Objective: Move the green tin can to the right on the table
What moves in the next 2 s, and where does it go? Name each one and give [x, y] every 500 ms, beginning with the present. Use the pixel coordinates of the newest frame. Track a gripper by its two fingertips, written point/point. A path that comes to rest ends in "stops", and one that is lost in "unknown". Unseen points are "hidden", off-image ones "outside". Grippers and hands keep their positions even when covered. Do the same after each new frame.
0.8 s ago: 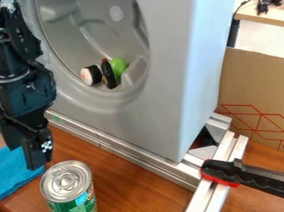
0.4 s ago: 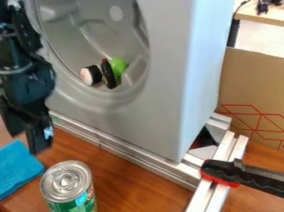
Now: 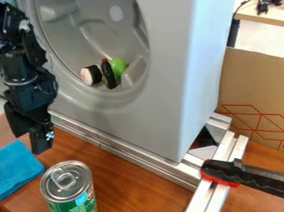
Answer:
green tin can: [69, 189] [69, 189] [69, 189] [83, 190] [105, 191]
black robot gripper: [39, 153]/[19, 136] [35, 170]/[15, 152] [30, 186]/[11, 168] outside outside

